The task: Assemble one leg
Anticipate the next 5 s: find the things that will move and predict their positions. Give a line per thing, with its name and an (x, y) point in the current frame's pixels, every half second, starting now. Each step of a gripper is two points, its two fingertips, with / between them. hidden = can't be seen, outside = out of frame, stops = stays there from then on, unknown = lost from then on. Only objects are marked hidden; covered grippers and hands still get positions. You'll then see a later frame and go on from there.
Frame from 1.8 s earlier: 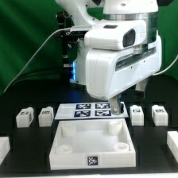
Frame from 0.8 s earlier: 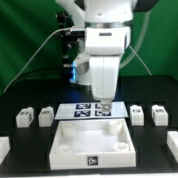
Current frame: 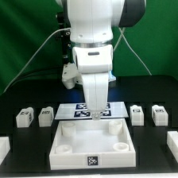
white square tabletop: (93, 145) (93, 145) (92, 146) (92, 148) (92, 148) (114, 151) (135, 155) (137, 156) stops
gripper: (95, 117)/(93, 103) (91, 136)/(90, 121) (89, 134)/(89, 124) (89, 130)/(89, 128) (89, 130)/(89, 128) (108, 132)/(108, 130) (124, 138)/(123, 136) (127, 140)/(127, 137) (128, 146)/(125, 131) (128, 147)/(124, 131) (127, 146)/(125, 129)

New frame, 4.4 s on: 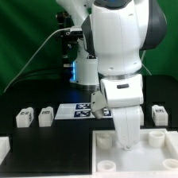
gripper: (128, 147)/(124, 131) (128, 147)/(124, 131) (131, 124)/(140, 111) (143, 114)/(163, 105) (151, 110)/(176, 105) (151, 108)/(176, 103) (153, 106)/outside (154, 112)/outside (153, 116)/(176, 113) (159, 115)/(172, 114) (160, 115)/(171, 114)

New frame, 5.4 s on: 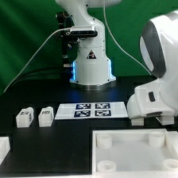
white table leg with tags: (164, 115) (165, 91) (163, 98) (168, 92) (164, 103) (164, 129) (171, 134) (175, 140) (172, 147) stops
gripper: (160, 115)/(171, 114) (158, 92)/(171, 89) (156, 95)/(169, 92) (159, 84)/(176, 81) (154, 89)/(171, 86) (152, 119)/(168, 115) (163, 124)/outside (166, 130)/outside (163, 138)/outside (163, 141)/outside (153, 144)/outside

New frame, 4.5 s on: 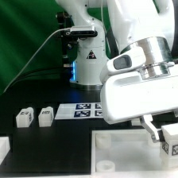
gripper: (163, 141)/outside (153, 144)/outside (153, 144)/outside (156, 136)/outside (158, 139)/outside (160, 143)/outside (157, 145)/outside (162, 143)/outside (161, 140)/(176, 142) (166, 138)/(176, 145) (159, 137)/outside

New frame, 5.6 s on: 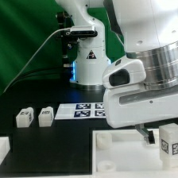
gripper: (156, 142)/outside (156, 149)/outside (164, 144)/outside (167, 141)/outside (173, 141)/outside (168, 140)/outside (154, 146)/outside (154, 150)/outside (163, 147)/outside (168, 144)/outside (174, 142)/outside

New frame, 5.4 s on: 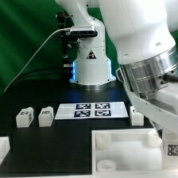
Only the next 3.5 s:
white square tabletop: (136, 156) (136, 156) (136, 156) (137, 156) (137, 153) (136, 133) (128, 145) (123, 152)
white table leg with tags: (173, 149) (173, 149) (173, 149) (172, 149) (172, 148) (161, 147) (158, 147) (156, 147)
gripper: (166, 140)/outside (153, 144)/outside (153, 147)/outside (164, 144)/outside (171, 141)/(176, 149) outside/(176, 149) outside/(176, 153) outside/(176, 156)

